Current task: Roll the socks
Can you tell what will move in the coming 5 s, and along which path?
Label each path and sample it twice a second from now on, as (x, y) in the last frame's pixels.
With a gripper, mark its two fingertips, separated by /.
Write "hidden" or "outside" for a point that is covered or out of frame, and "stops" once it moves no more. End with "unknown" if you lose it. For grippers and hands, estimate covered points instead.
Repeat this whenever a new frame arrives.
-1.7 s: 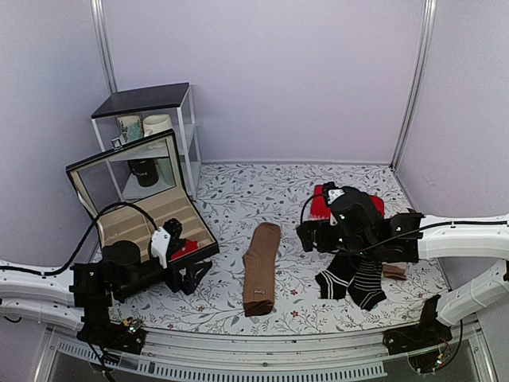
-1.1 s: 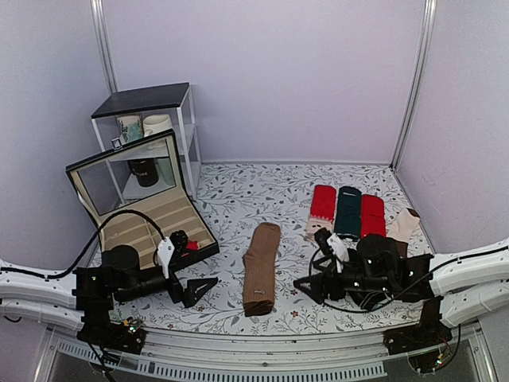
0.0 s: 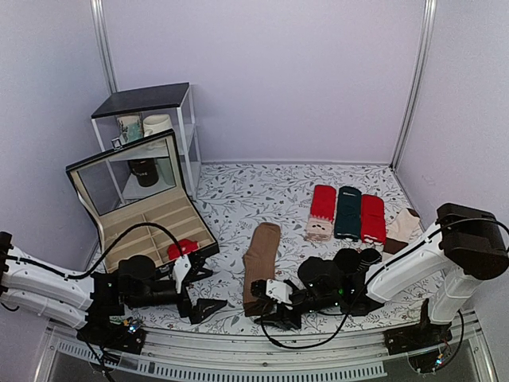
robot's left gripper: (213, 274)/(227, 303) (216, 275)/(229, 304) (218, 276)/(231, 305) (222, 276)/(235, 306) (223, 277)/(235, 307) (229, 281)/(238, 313) (244, 303)/(249, 330) (251, 304)/(255, 323) (253, 307)/(256, 317) (253, 315)/(253, 315) (252, 318)/(252, 318)
robot's right gripper: (255, 322)/(256, 303) (262, 322)/(264, 306) (263, 316)/(266, 299) (263, 314)/(265, 297) (264, 312)/(265, 305) (264, 314)/(264, 314) (268, 316)/(268, 316) (268, 317)/(268, 317) (268, 318)/(268, 318) (275, 318)/(278, 310) (279, 322)/(280, 303)

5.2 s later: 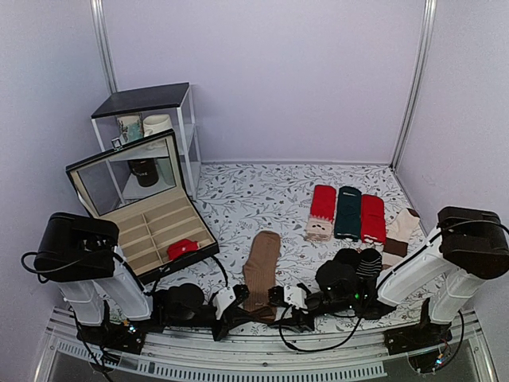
robot's left gripper: (252, 318)/(252, 318) (252, 317)/(253, 318) (254, 318)/(254, 318) (254, 318)/(254, 318) (245, 314)/(247, 322) (244, 310)/(249, 326) (246, 319)/(249, 335) (250, 325)/(252, 341) (254, 319)/(257, 335) (253, 323)/(254, 330) (253, 327)/(254, 327)
robot's right gripper: (268, 325)/(268, 306) (265, 330)/(264, 312) (265, 327)/(265, 312) (264, 325)/(265, 313) (261, 318)/(261, 317) (262, 327)/(262, 327) (262, 326)/(262, 326) (262, 325)/(262, 325) (262, 326)/(262, 326) (262, 326)/(262, 326) (260, 326)/(263, 322)

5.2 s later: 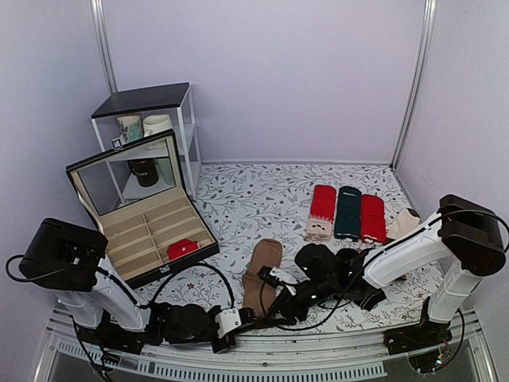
robot's left gripper: (253, 327)/(253, 327) (254, 325)/(254, 325) (257, 325)/(257, 325) (257, 325)/(257, 326) (258, 325)/(258, 326) (260, 325)/(260, 326) (251, 319)/(253, 326) (247, 316)/(250, 329) (251, 315)/(253, 326) (252, 321)/(252, 322) (253, 325)/(253, 325)
robot's right gripper: (265, 320)/(270, 310) (274, 329)/(275, 310) (267, 331)/(268, 314) (268, 328)/(270, 310) (273, 337)/(273, 318) (270, 334)/(270, 320) (265, 323)/(265, 323) (265, 322)/(265, 322) (263, 325)/(263, 324) (263, 328)/(265, 324) (277, 329)/(279, 311)

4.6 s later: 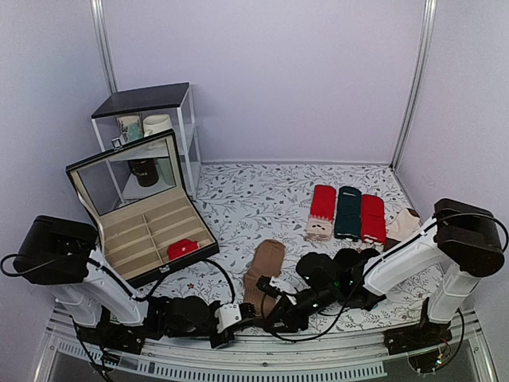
robot's left gripper: (251, 323)/(251, 324) (257, 325)/(257, 326) (258, 325)/(258, 325) (256, 319)/(258, 327) (246, 312)/(248, 325) (251, 311)/(255, 326) (252, 317)/(253, 322) (252, 318)/(252, 319) (248, 313)/(252, 330) (254, 320)/(254, 321) (254, 321)/(255, 322)
robot's right gripper: (266, 329)/(268, 321) (272, 333)/(273, 313) (269, 329)/(271, 313) (269, 322)/(269, 321) (269, 318)/(270, 318) (267, 320)/(268, 320) (267, 321)/(268, 321) (267, 321)/(267, 320) (264, 323)/(265, 322) (265, 324)/(266, 322) (276, 324)/(279, 310)

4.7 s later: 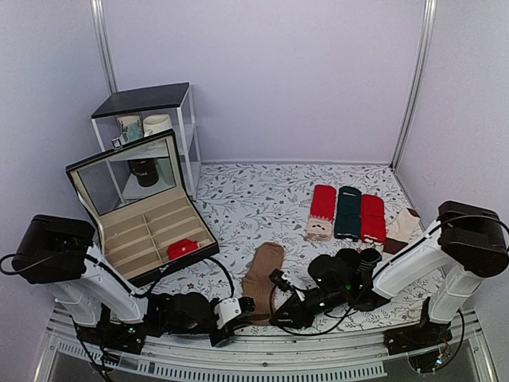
robot's left gripper: (250, 321)/(250, 321) (262, 323)/(262, 324) (263, 324)/(263, 324) (263, 324)/(263, 324) (244, 312)/(249, 325) (253, 311)/(255, 328) (258, 311)/(260, 327) (259, 317)/(260, 332) (258, 325)/(259, 326) stops
robot's right gripper: (271, 321)/(274, 316) (261, 331)/(263, 315) (273, 330)/(275, 314) (276, 322)/(276, 317) (277, 324)/(278, 322) (271, 326)/(272, 325) (271, 329)/(272, 328) (272, 329)/(272, 328) (270, 330)/(273, 323) (278, 328)/(281, 309) (272, 335)/(273, 317)

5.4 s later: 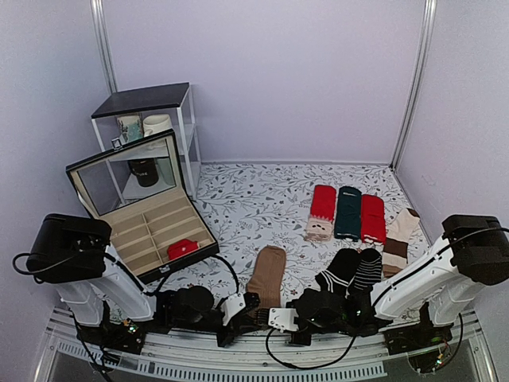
robot's left gripper: (258, 326)/(258, 327) (240, 313)/(243, 327) (252, 318)/(253, 333) (254, 322)/(255, 328) (252, 325)/(252, 327) (259, 326)/(259, 328) (259, 326)/(259, 328) (260, 326)/(260, 328) (255, 310)/(257, 322) (250, 316)/(251, 329) (250, 308)/(252, 327)
robot's right gripper: (269, 326)/(270, 325) (268, 330)/(268, 329) (268, 330)/(268, 329) (266, 331)/(266, 330) (279, 328)/(283, 314) (265, 329)/(268, 310) (272, 332)/(274, 317) (274, 327)/(274, 323) (269, 328)/(270, 325) stops

